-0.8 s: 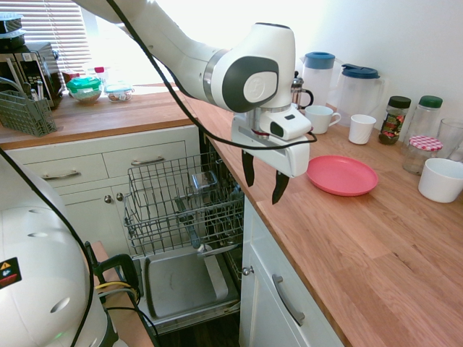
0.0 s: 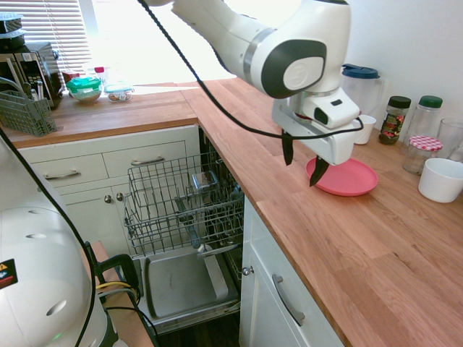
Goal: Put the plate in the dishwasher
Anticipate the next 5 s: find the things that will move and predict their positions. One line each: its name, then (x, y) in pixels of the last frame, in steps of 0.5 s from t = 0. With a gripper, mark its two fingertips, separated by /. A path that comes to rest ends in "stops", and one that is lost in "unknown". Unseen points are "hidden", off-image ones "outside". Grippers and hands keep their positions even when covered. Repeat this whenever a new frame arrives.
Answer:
red plastic plate: (341, 176) (341, 176) (341, 176) (341, 176) (341, 175) (340, 174) (329, 152) (287, 120) (237, 116) (217, 121) (197, 128)
gripper: (314, 183)/(291, 164) (350, 192)/(332, 169) (362, 199)/(349, 174) (361, 201)/(348, 175) (359, 201)/(349, 180) (357, 197)/(353, 188) (355, 175)/(355, 175) (316, 117)/(316, 117) (257, 98)/(257, 98) (239, 99)/(239, 99) (195, 101)/(195, 101)

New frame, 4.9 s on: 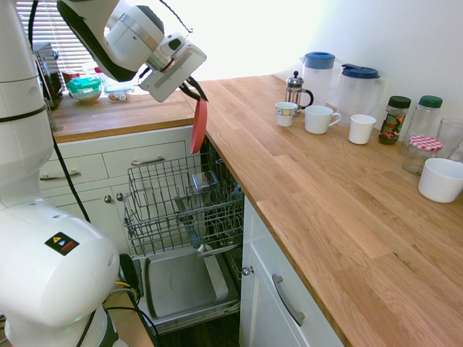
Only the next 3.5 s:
red plastic plate: (199, 126) (186, 139) (174, 152) (168, 164) (162, 172) (158, 178) (155, 183) (153, 187)
gripper: (201, 100)/(201, 100) (175, 111)/(175, 111) (173, 128)/(173, 128) (168, 140)/(168, 140) (163, 148)/(163, 148) (163, 154)/(163, 154) (164, 164)/(164, 164) (164, 165)/(164, 165)

